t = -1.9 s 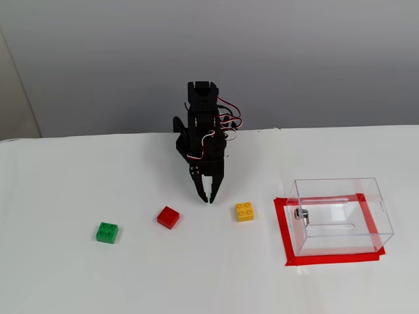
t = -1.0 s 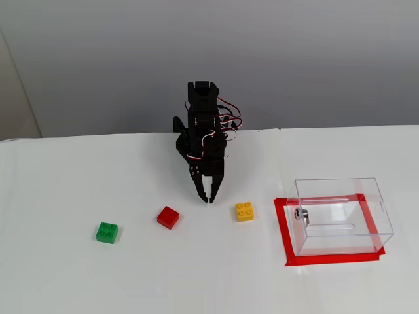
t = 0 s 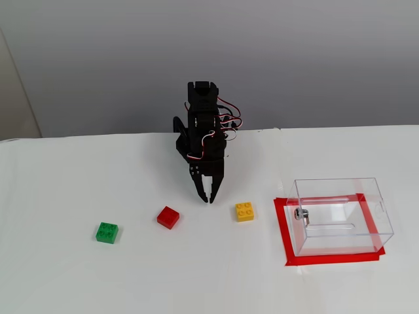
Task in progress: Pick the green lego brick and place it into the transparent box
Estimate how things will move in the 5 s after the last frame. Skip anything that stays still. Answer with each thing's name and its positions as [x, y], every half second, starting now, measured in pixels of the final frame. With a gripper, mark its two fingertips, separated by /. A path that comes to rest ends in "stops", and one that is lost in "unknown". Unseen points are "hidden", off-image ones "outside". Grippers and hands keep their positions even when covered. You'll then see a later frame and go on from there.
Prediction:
black robot gripper: [207, 202]/[211, 203] [207, 202]/[211, 203] [207, 202]/[211, 203] [207, 202]/[211, 203] [207, 202]/[211, 202] [197, 195]/[202, 196] [166, 196]/[170, 198] [142, 196]/[146, 199] [124, 199]/[128, 202] [114, 214]/[118, 217] [102, 221]/[115, 227]

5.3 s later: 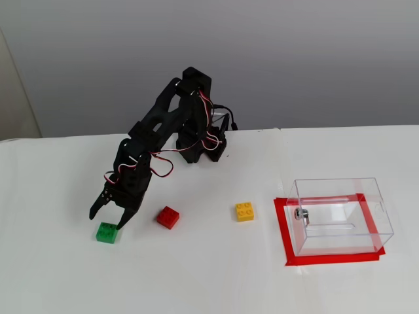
green lego brick: [107, 233] [107, 233] [107, 233] [107, 233] [107, 233] [107, 233] [105, 232] [98, 225] [111, 215] [139, 205] [178, 198]
black robot gripper: [91, 218]/[118, 230] [88, 217]/[123, 231] [86, 218]/[121, 234] [84, 219]/[119, 236] [87, 220]/[120, 236] [93, 224]/[119, 236] [98, 226]/[116, 235] [90, 219]/[108, 229] [103, 209]/[123, 221] [129, 201]/[151, 210] [166, 198]/[189, 202]

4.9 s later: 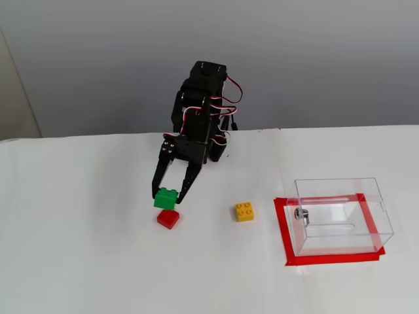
green lego brick: [166, 199] [227, 196] [269, 195] [301, 196] [325, 196] [336, 199] [333, 214] [329, 229] [335, 234] stops
black robot gripper: [155, 198]/[177, 203] [213, 201]/[236, 196] [256, 201]/[274, 189] [290, 203]/[302, 189] [314, 204]/[324, 188] [326, 208]/[334, 192] [329, 212]/[339, 194] [329, 213]/[339, 195] [330, 211]/[338, 196] [325, 194]/[328, 193] [279, 184]/[283, 183]

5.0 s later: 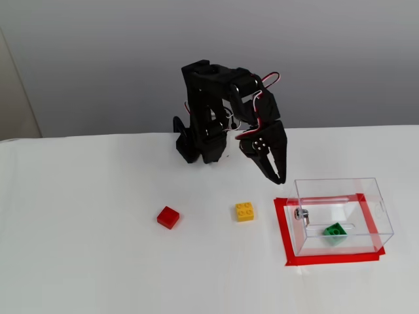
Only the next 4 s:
black robot gripper: [279, 184]/[283, 183] [223, 183]/[228, 183] [208, 179]/[212, 180] [208, 194]/[211, 196] [209, 209]/[213, 210] [209, 209]/[213, 210] [208, 198]/[211, 199] stops

